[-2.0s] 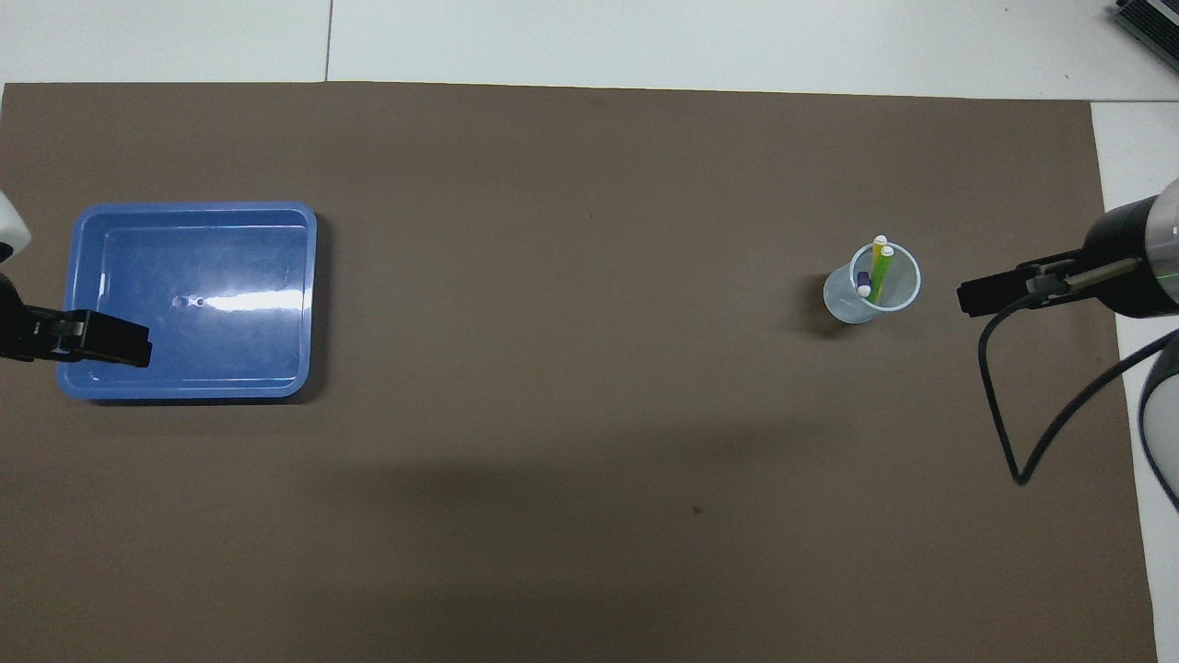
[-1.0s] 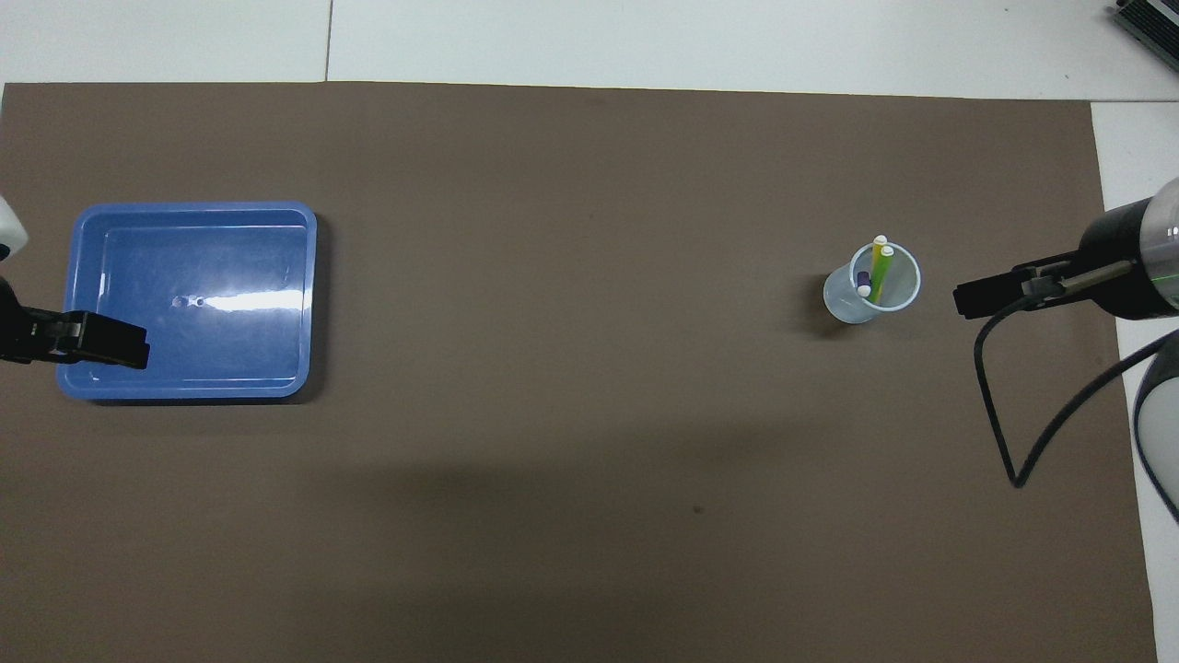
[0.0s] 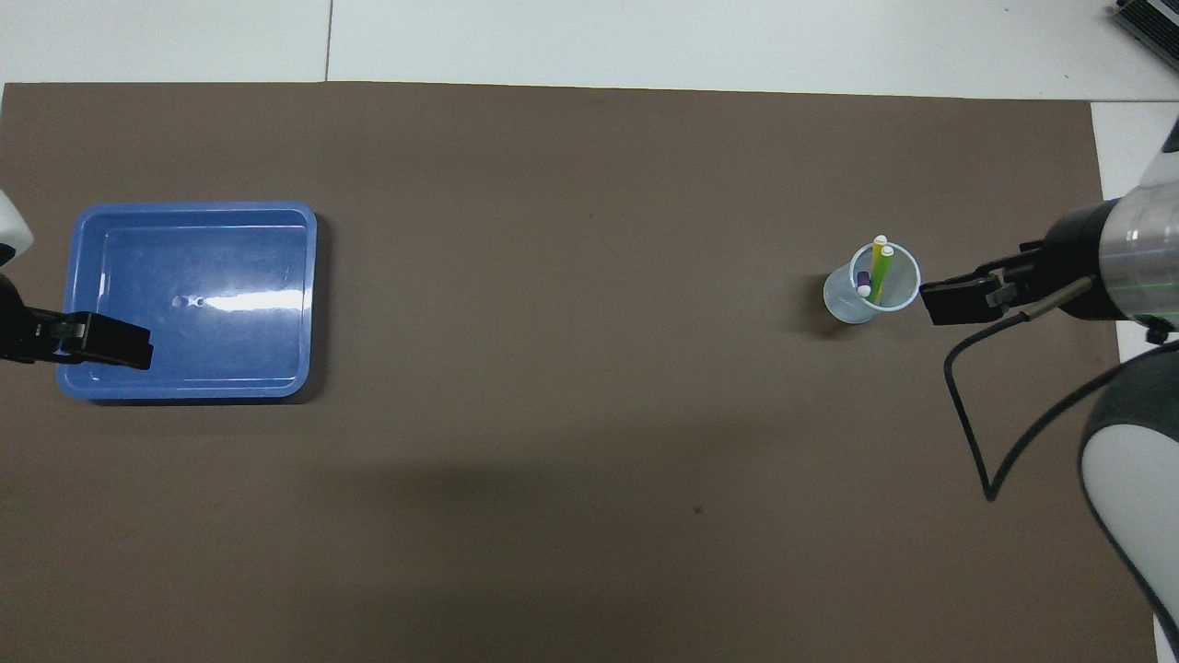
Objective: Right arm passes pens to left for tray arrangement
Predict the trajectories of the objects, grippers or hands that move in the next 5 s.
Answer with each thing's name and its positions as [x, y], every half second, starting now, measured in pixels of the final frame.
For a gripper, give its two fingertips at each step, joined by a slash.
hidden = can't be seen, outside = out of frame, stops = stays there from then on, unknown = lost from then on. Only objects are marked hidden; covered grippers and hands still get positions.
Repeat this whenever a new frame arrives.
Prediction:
robot's right gripper: [1026, 257]/[931, 296] [951, 259]/[872, 291] [924, 257]/[852, 285] [875, 271]/[810, 298] [873, 274]/[816, 301] [878, 278]/[828, 304] [877, 276]/[835, 298] [876, 276]/[844, 295] [877, 278]/[854, 292] [875, 279]/[860, 288] [877, 276]/[865, 283]

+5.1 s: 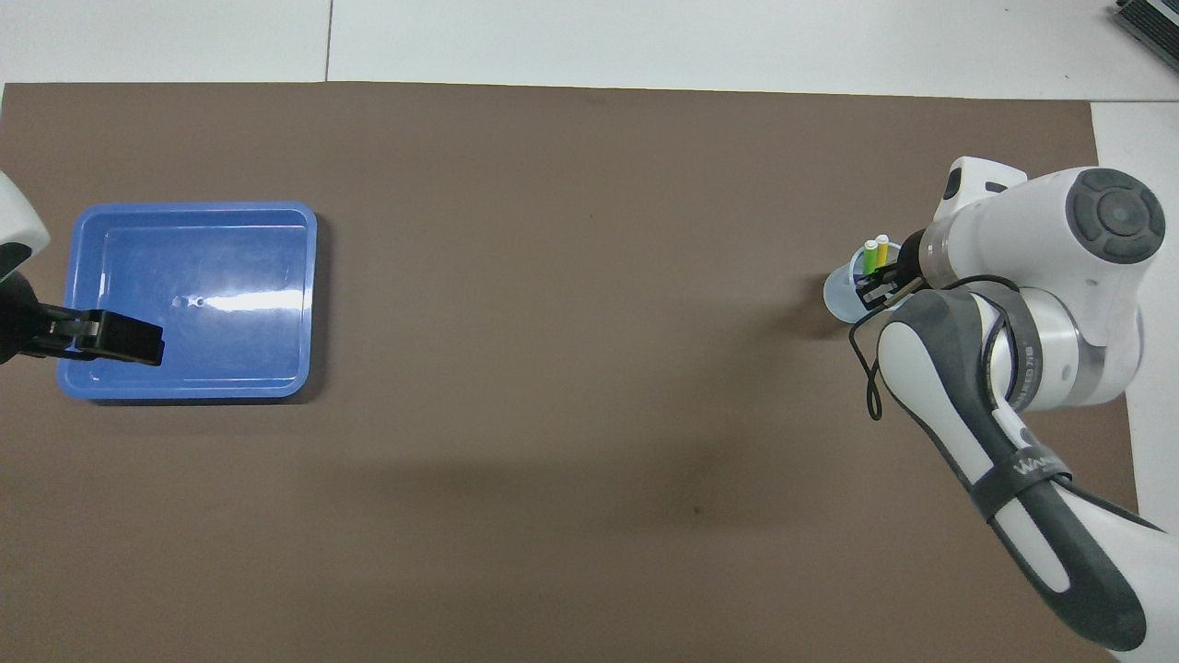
purple pen: [866, 280] [877, 272] [889, 265] [900, 262] [783, 274] [662, 266] [576, 288] [489, 309] [452, 306] stops
robot's left gripper: [149, 351]/[40, 344] [153, 352]/[44, 344] [156, 352]/[47, 344] [159, 354]/[51, 346] [195, 344]/[95, 357] [262, 329]/[188, 392] [280, 259]/[245, 357] [325, 251]/[303, 350] [383, 260]/[369, 355] [406, 262]/[393, 356] [430, 278]/[421, 340]
robot's right gripper: [877, 276]/[865, 284] [886, 268]/[874, 276] [920, 251]/[907, 260] [908, 251]/[895, 261] [819, 265]/[805, 268] [695, 263]/[679, 259] [580, 296]/[565, 287] [486, 316]/[472, 303] [467, 312]/[454, 298] stops

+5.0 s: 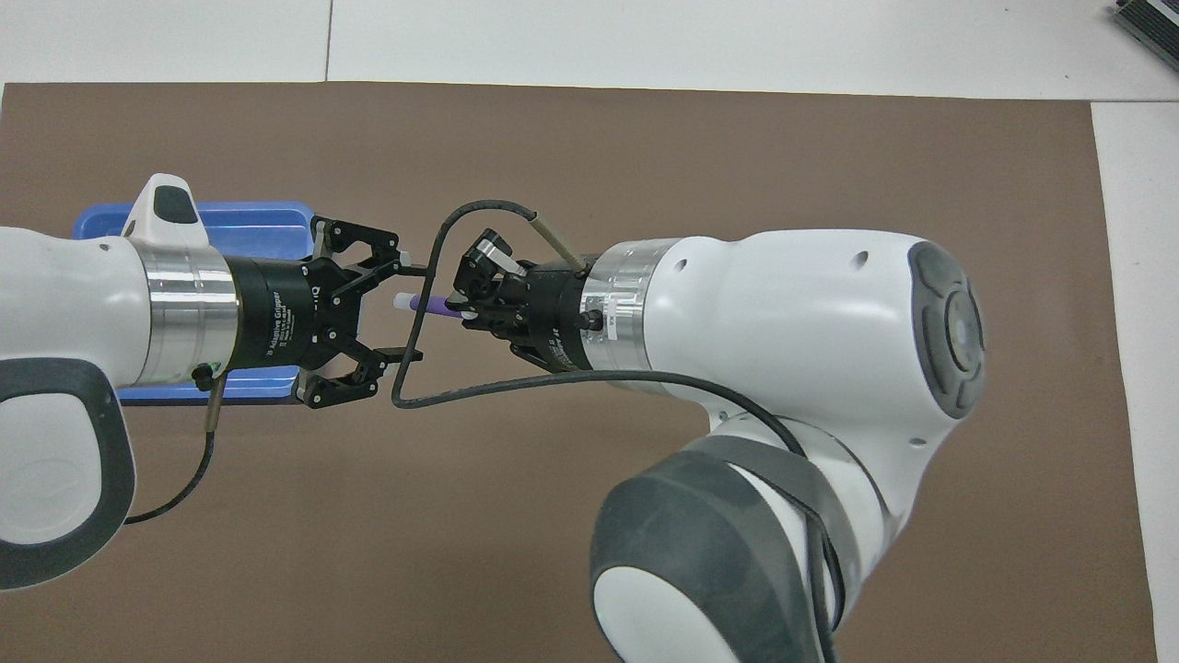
purple pen: [446, 306] [446, 306] [439, 307] [425, 313] [393, 329] [345, 385] [263, 377] [205, 331] [162, 303] [148, 285] [141, 286]
robot's left gripper: [430, 277]/[421, 341] [438, 286]/[433, 324] [445, 291]/[443, 311] [442, 293]/[440, 312] [409, 311]/[403, 328] [359, 369]/[347, 379] [277, 374]/[262, 379] [200, 330]/[186, 331] [180, 304]/[166, 304] [157, 284]/[144, 283] [147, 286]/[134, 285]
robot's right gripper: [468, 314]/[455, 300] [469, 314]/[456, 300] [464, 320]/[451, 306] [463, 322]/[448, 306] [511, 348]/[448, 282] [666, 330]/[584, 299] [787, 274]/[705, 285] [864, 236]/[790, 266] [860, 214]/[796, 254] [866, 208]/[809, 249] [865, 221]/[809, 259]

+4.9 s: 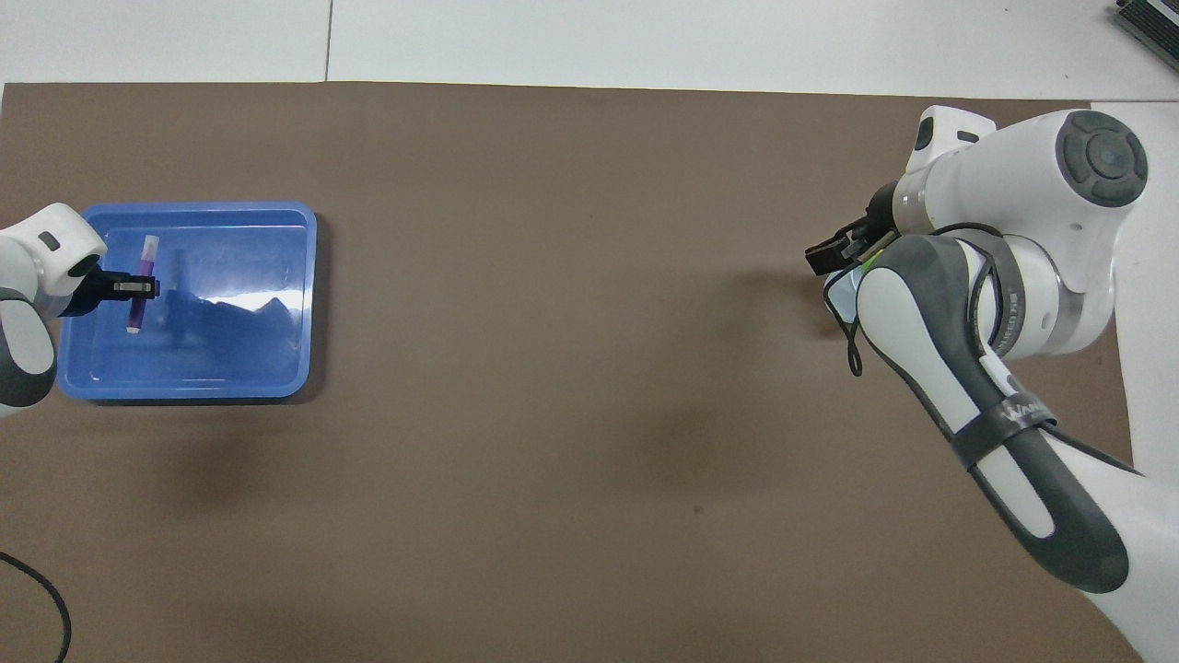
robot's left gripper: [148, 284]/[135, 284] [144, 288]/[131, 287] [141, 287]/[128, 286] [155, 287]/[111, 285] [159, 286]/[101, 284] [153, 265]/[86, 263] [162, 245]/[86, 247] [115, 247]/[21, 246] [105, 270]/[10, 269] [151, 298]/[62, 294] [164, 297]/[74, 298]
robot's right gripper: [866, 219]/[810, 257] [860, 232]/[806, 269] [870, 232]/[816, 268] [862, 235]/[808, 270] [860, 240]/[806, 275] [859, 241]/[805, 276] [863, 243]/[809, 277] [865, 242]/[814, 274] [876, 243]/[828, 273] [869, 257]/[823, 286] [869, 256]/[827, 283]

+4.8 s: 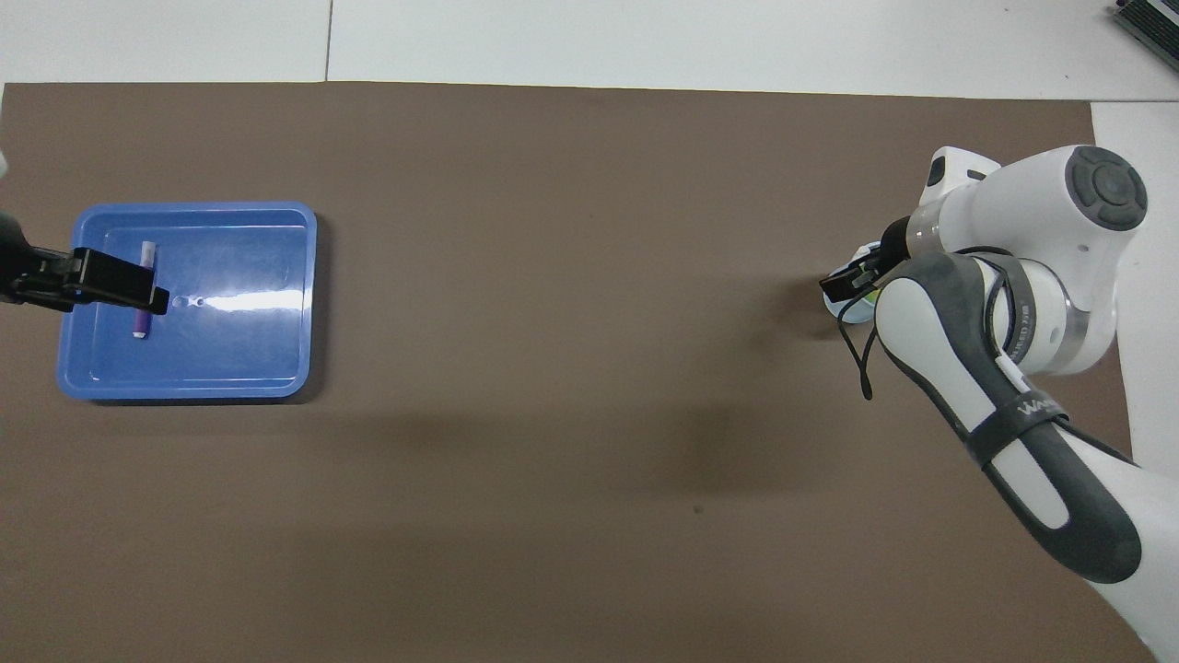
robot's left gripper: [157, 300]/[67, 299] [194, 289]/[107, 302] [225, 294]/[146, 324] [283, 284]/[221, 339] [309, 280]/[250, 342] [317, 280]/[264, 344] [322, 272]/[272, 342] [322, 273]/[273, 342] [322, 274]/[273, 344] [331, 273]/[285, 343] [346, 263]/[307, 339]
robot's right gripper: [870, 258]/[824, 286] [871, 249]/[832, 273] [872, 249]/[838, 273] [869, 253]/[848, 268] [866, 256]/[855, 264] [868, 256]/[852, 267] [868, 255]/[849, 268] [865, 256]/[854, 263] [871, 254]/[860, 262] [892, 249]/[881, 258] [919, 249]/[907, 260]

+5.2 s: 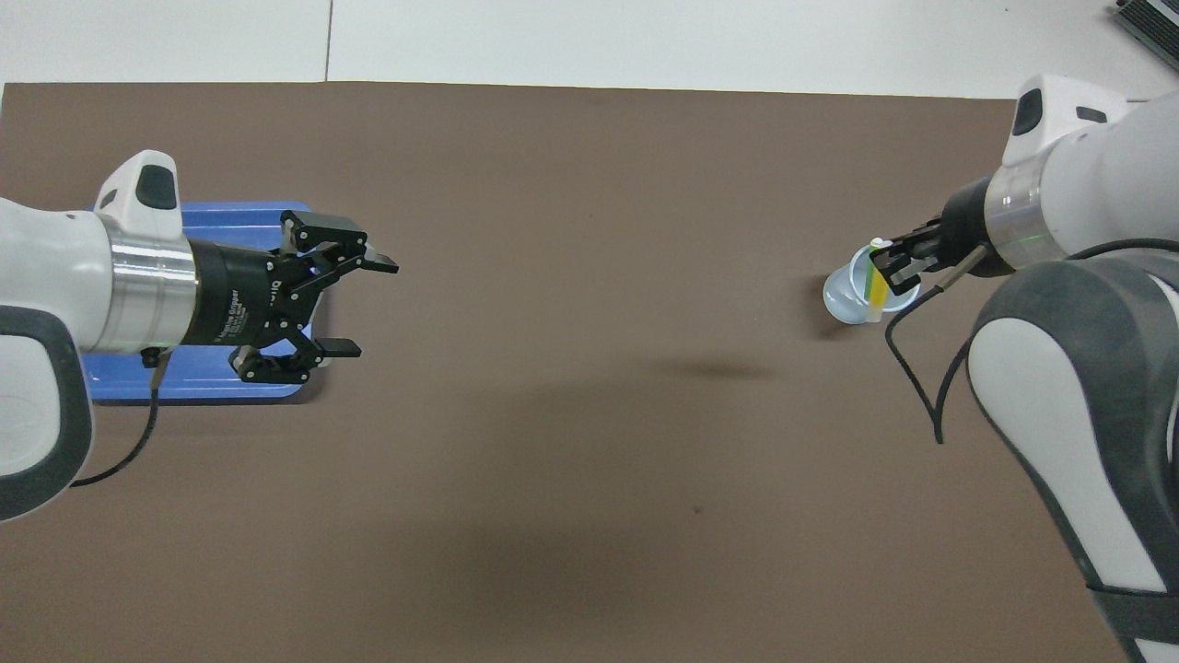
yellow pen: [879, 289] [775, 310] [643, 314] [574, 306] [497, 291] [496, 291] [499, 283] [499, 280] [496, 285] [441, 340] [417, 372]
robot's left gripper: [387, 265]/[353, 342] [402, 260]/[384, 348] [416, 236]/[419, 330] [466, 230]/[477, 324] [475, 231]/[489, 325] [480, 245]/[489, 313] [492, 271]/[495, 302] [491, 271]/[494, 294] [488, 274]/[489, 293] [429, 313]/[424, 329] [407, 370]/[397, 380]
robot's right gripper: [891, 251]/[878, 261] [803, 270]/[789, 273] [692, 280]/[678, 276] [586, 267]/[573, 255] [551, 268]/[538, 255] [551, 268]/[539, 255] [553, 267]/[541, 254] [552, 269]/[540, 255] [592, 300]/[536, 247] [757, 268]/[679, 260] [836, 237]/[768, 269]

